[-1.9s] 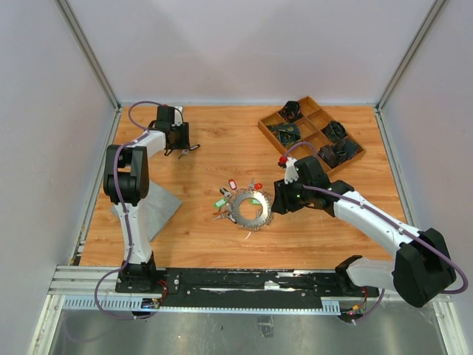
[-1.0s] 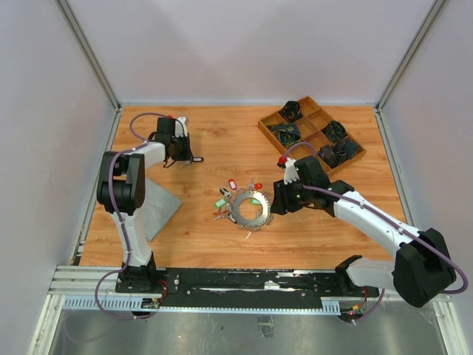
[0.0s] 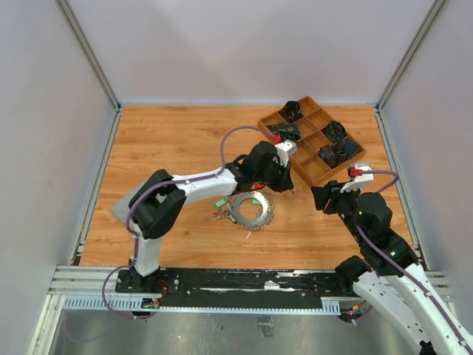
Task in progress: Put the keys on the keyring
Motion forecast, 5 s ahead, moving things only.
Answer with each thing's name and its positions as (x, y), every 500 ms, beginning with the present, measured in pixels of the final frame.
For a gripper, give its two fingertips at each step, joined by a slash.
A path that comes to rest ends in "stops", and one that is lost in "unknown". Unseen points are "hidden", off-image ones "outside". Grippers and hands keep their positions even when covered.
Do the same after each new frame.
large metal keyring with tagged keys: (248, 209) (248, 209) (248, 209) (248, 209) (248, 209) (248, 209) (248, 208) (247, 208) (247, 210) (256, 203) (265, 202)
key with black tag: (292, 189) (288, 199) hidden hidden hidden hidden hidden hidden hidden hidden (287, 202)
robot's left gripper: (292, 186)/(292, 186) (292, 187)/(297, 190) (250, 185)/(256, 189) (213, 173)/(222, 176) (206, 177)/(215, 181) (205, 177)/(215, 181) (205, 177)/(215, 181) (205, 177)/(214, 181) (213, 174)/(220, 180) (232, 176)/(236, 185) (246, 181)/(249, 193)
robot's right gripper: (313, 186)/(324, 185) (308, 192)/(319, 191) (286, 214)/(294, 212) (256, 229)/(264, 226) (254, 227)/(259, 225) (257, 228)/(260, 227) (256, 228)/(260, 227) (259, 225)/(259, 225) (261, 211)/(262, 211) (267, 198)/(267, 197) (271, 182)/(272, 182)

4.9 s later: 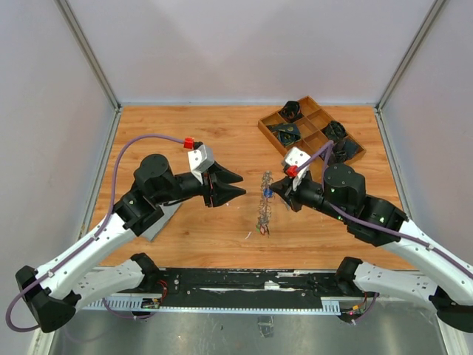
large metal keyring with tagged keys: (265, 203) (266, 200) (266, 197) (268, 198) (270, 200) (253, 205) (225, 208) (244, 210) (247, 209) stops
robot's left gripper: (243, 180)/(246, 191) (250, 183)/(254, 194) (253, 192)/(256, 200) (257, 200)/(258, 201) (257, 200)/(257, 201) (227, 174)/(228, 176) (210, 174)/(212, 175) (211, 178)/(213, 179) (214, 180)/(217, 181) (218, 182)/(220, 183) (218, 182)/(221, 184)
robot's right gripper: (270, 185)/(270, 185) (273, 178)/(273, 178) (273, 178)/(274, 178) (273, 179)/(274, 179) (275, 179)/(276, 179) (253, 186)/(253, 186) (237, 198)/(237, 198) (268, 211)/(268, 211) (272, 200)/(278, 197) (265, 229)/(271, 227) (262, 224)/(267, 223)

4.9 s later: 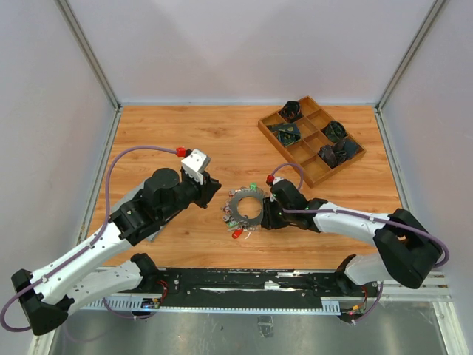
large metal keyring with tagged keys: (248, 209) (247, 209) (247, 208) (248, 205) (250, 202) (251, 195) (252, 187) (261, 189) (264, 192) (257, 191) (255, 201)
robot's left gripper: (218, 182)/(221, 184) (218, 182)/(221, 184) (218, 182)/(221, 184) (224, 179)/(229, 183) (241, 178)/(245, 187) (245, 177)/(248, 188) (250, 181)/(250, 185) (255, 180)/(256, 185) stops
robot's right gripper: (262, 224)/(267, 223) (262, 224)/(267, 223) (264, 220)/(265, 220) (271, 204)/(271, 204) (266, 191)/(266, 191) (264, 189)/(264, 188) (262, 175)/(262, 175) (259, 176)/(259, 176) stops

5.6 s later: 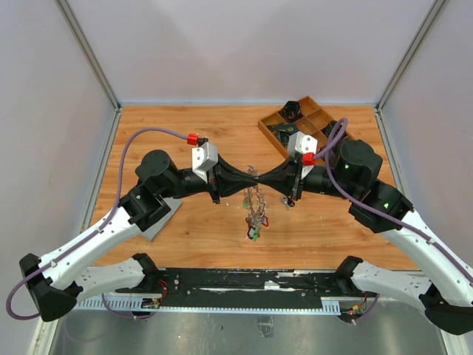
large metal keyring with tagged keys: (255, 203) (255, 206) (255, 209) (255, 210) (256, 210) (253, 212) (253, 215) (254, 214) (255, 210) (255, 216) (255, 211)
robot's left gripper: (257, 181)/(257, 181) (254, 189)/(254, 189) (255, 200)/(255, 200) (255, 201)/(255, 201) (254, 201)/(254, 201) (255, 199)/(255, 199) (257, 196)/(257, 196) (257, 197)/(257, 197) (256, 199)/(256, 199) (256, 196)/(256, 198) (247, 180)/(247, 190)
robot's right gripper: (257, 179)/(257, 179) (279, 184)/(280, 180) (268, 202)/(268, 195) (263, 197)/(264, 188) (266, 183)/(269, 174) (271, 195)/(272, 186) (262, 204)/(261, 195) (259, 201)/(259, 194) (257, 199)/(257, 197) (257, 196)/(257, 196) (260, 193)/(260, 193)

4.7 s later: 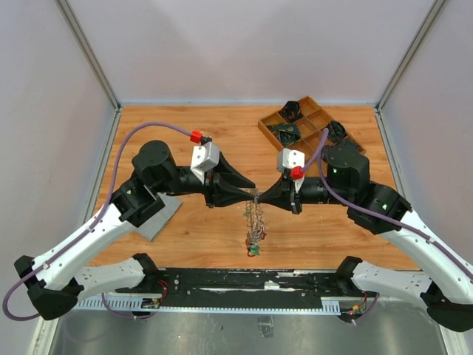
large metal keyring with tagged keys: (255, 222) (255, 201) (258, 192) (253, 200) (256, 195) (254, 198) (254, 198) (251, 210) (249, 216) (250, 217) (252, 214)
robot's left gripper: (255, 187)/(255, 197) (246, 181)/(246, 187) (249, 181)/(249, 186) (250, 176)/(250, 183) (253, 177)/(253, 181) (254, 180)/(254, 180) (254, 178)/(254, 178) (251, 195)/(251, 195) (251, 199)/(251, 199) stops
robot's right gripper: (258, 199)/(258, 198) (258, 184)/(258, 183) (261, 174)/(261, 174) (257, 176)/(257, 175) (257, 177)/(257, 177) (257, 180)/(257, 179) (272, 192)/(273, 184) (262, 200)/(263, 192) (255, 202)/(255, 195) (253, 202)/(253, 197) (254, 203)/(254, 200)

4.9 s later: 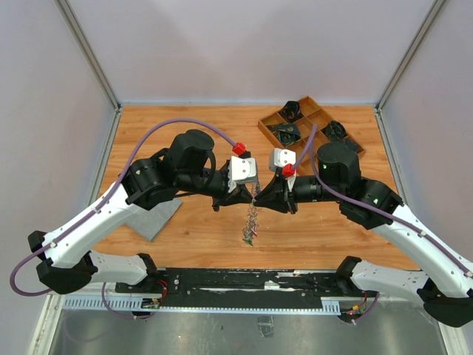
large metal keyring with tagged keys: (252, 213) (251, 217) (258, 212) (262, 210) (261, 207) (259, 204) (256, 204) (259, 203) (258, 208) stops
robot's left gripper: (252, 201)/(252, 201) (251, 201)/(251, 201) (242, 181)/(242, 184) (245, 182)/(246, 185) (248, 184)/(249, 188) (249, 177)/(250, 187) (257, 181)/(257, 182) (259, 182)/(259, 182) (257, 189)/(257, 189) (256, 193)/(256, 193) (256, 194)/(256, 194)
robot's right gripper: (254, 203)/(254, 200) (252, 202)/(252, 201) (261, 199)/(261, 198) (267, 182)/(267, 181) (258, 180)/(258, 179) (259, 180)/(259, 180) (260, 180)/(260, 180) (265, 185)/(265, 180) (265, 197)/(266, 190) (264, 198)/(264, 192) (260, 201)/(261, 195)

